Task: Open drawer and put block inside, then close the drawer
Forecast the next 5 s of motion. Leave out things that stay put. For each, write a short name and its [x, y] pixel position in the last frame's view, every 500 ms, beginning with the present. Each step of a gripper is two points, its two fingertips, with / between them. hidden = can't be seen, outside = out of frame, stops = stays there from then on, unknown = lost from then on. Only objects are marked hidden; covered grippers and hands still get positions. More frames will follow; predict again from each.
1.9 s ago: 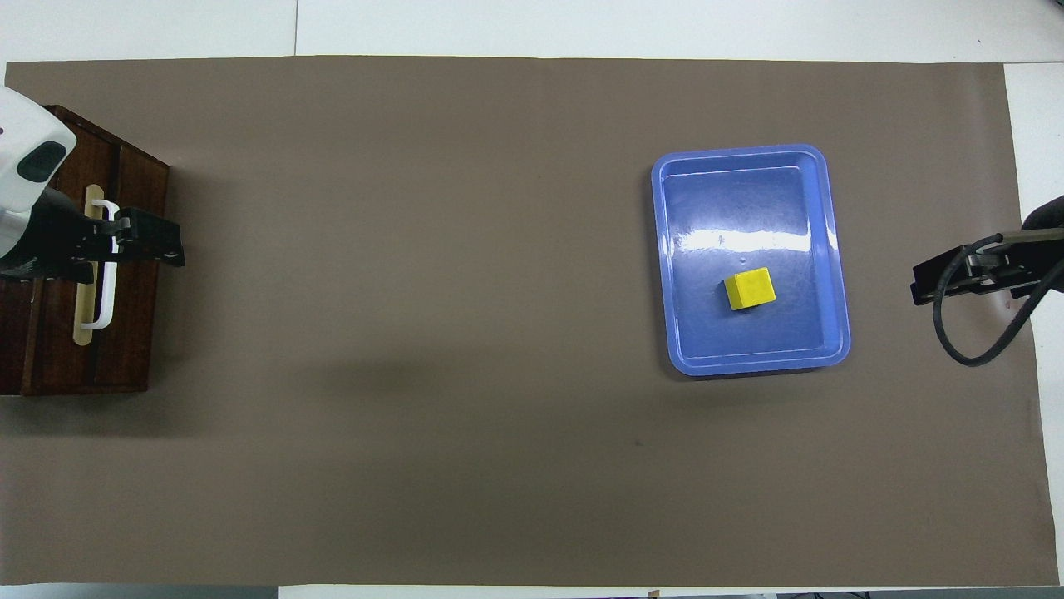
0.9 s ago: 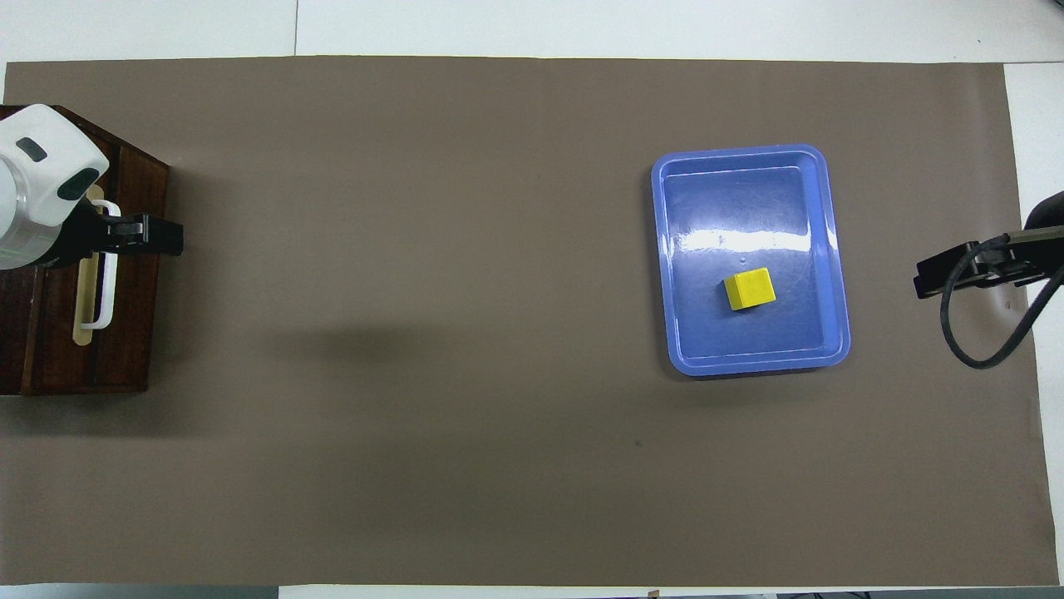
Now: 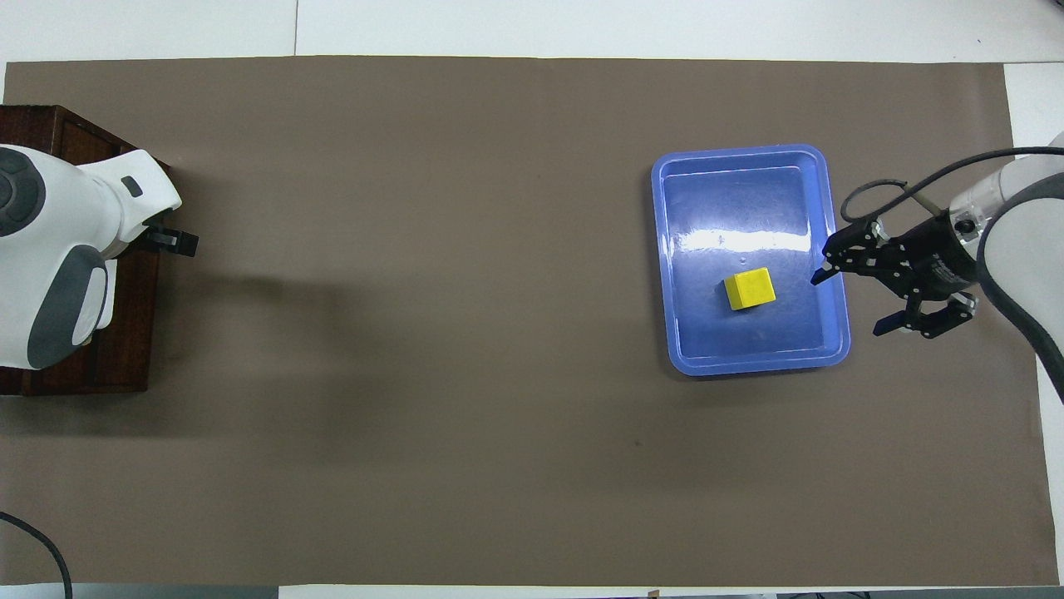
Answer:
yellow block: [750, 289] [750, 289] [750, 289] [750, 289] [750, 289] [750, 293] [751, 290] [724, 256] [619, 233] [503, 241] [498, 235]
wooden drawer with white handle: [70, 261] [70, 261] [109, 262] [150, 265] stops
robot's left gripper: [175, 240]/[99, 224] [175, 246]/[101, 229] [298, 236]/[229, 237] [336, 242]/[268, 249] [333, 204]/[263, 242] [365, 200]/[326, 267] [383, 212]/[354, 281] [374, 215]/[352, 285] [358, 206]/[349, 279] [437, 193]/[439, 266] [474, 203]/[478, 276]
robot's right gripper: [877, 326]/[818, 281] [807, 325]/[773, 268] [788, 320]/[760, 265] [775, 318]/[751, 263] [771, 320]/[747, 266] [767, 318]/[746, 269] [761, 308]/[748, 276] [749, 274]/[737, 240] [627, 248]/[616, 208] [511, 260]/[504, 217] [508, 256]/[502, 213]

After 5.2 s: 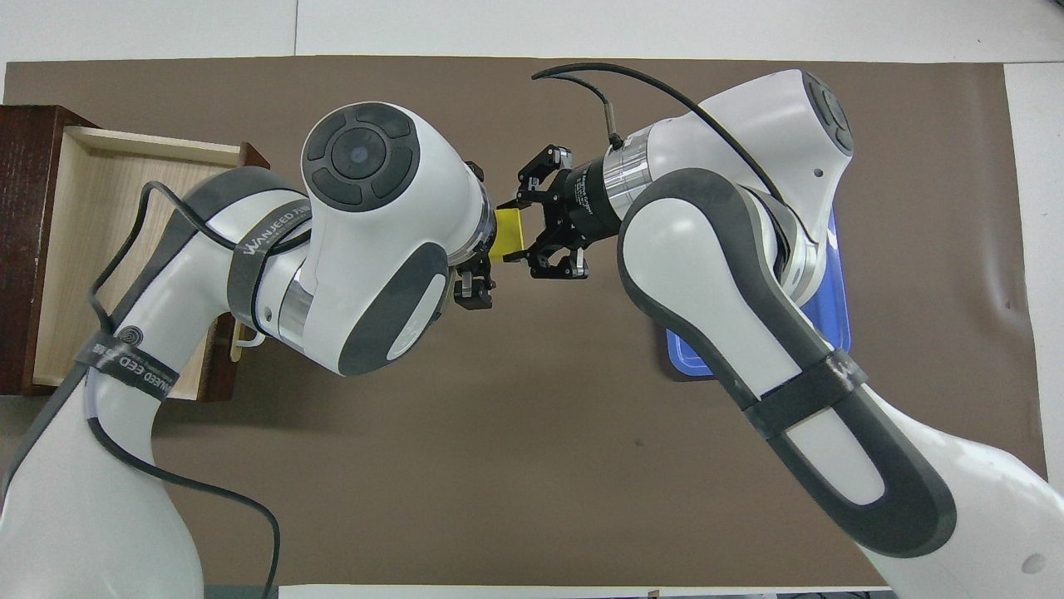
yellow block: [499, 233] [489, 232] [459, 223] [232, 201] [134, 240] [178, 291] [184, 291] [174, 290] [136, 288] hidden hidden
wooden drawer with white handle: [150, 265] [150, 265] [150, 265] [150, 265] [150, 265] [150, 265] [150, 265] [144, 264] [113, 261] [79, 260] [70, 261]
robot's left gripper: [481, 206]/[486, 278] [484, 218]/[489, 260] [439, 205]/[445, 247] [200, 173]/[199, 218] [131, 223]/[127, 264] [148, 253]/[141, 302] [253, 221]/[240, 293] [251, 237]/[238, 305] [186, 220]/[169, 288] [92, 225]/[67, 293] [85, 220]/[55, 288]
robot's right gripper: [509, 256]/[503, 213] [510, 258]/[504, 215] [513, 259]/[507, 202] [557, 248]/[548, 174] [723, 261]/[678, 202] [879, 230]/[805, 228] [970, 254]/[886, 266] [990, 280]/[902, 293] [1009, 298]/[921, 308] stops

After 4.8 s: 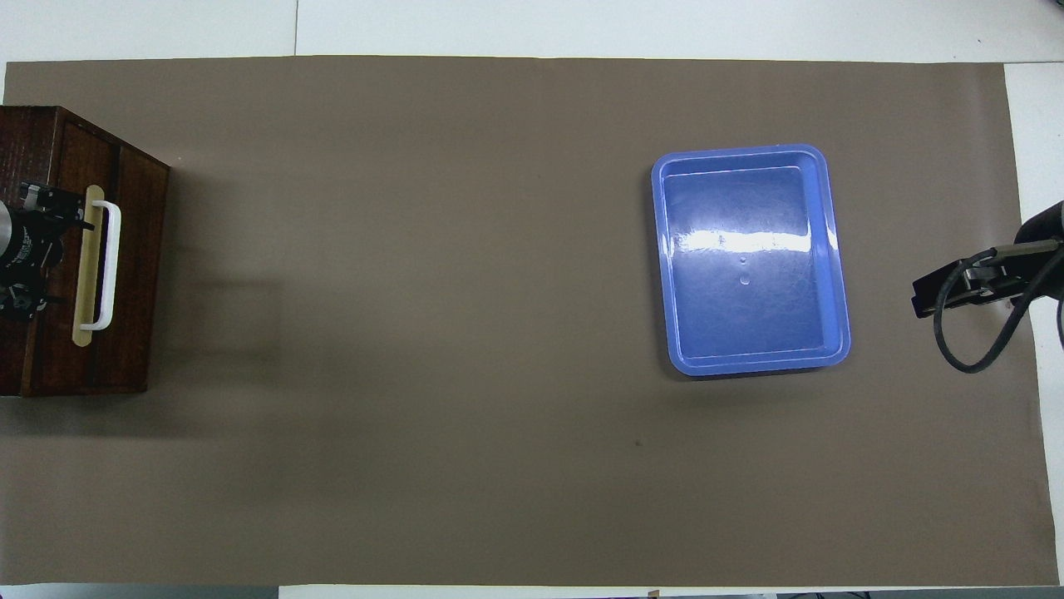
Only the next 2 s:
robot's left gripper: [79, 225]/[51, 293] [105, 224]/[54, 288] [134, 281]/[48, 320] [178, 293]/[91, 317] [161, 289]/[71, 309]
robot's right gripper: [1011, 295]/[921, 306] [1014, 296]/[926, 306] [1013, 292]/[924, 301] [1022, 276]/[931, 286] [1021, 274]/[930, 285]

